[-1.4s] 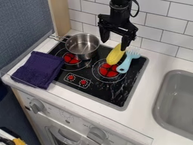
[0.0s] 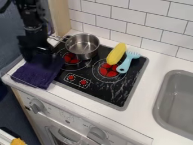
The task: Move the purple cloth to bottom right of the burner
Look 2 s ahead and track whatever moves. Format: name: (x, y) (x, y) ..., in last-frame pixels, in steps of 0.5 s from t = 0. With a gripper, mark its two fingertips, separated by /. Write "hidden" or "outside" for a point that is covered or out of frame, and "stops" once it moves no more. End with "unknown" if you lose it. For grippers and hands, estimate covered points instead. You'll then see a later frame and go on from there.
purple cloth: (39, 70) (40, 70) (55, 73) (89, 91) (107, 95)
black robot gripper: (29, 61)/(48, 67) (30, 63)/(48, 68) (51, 66)/(69, 72) (88, 82)/(109, 91) (105, 85)/(126, 95)

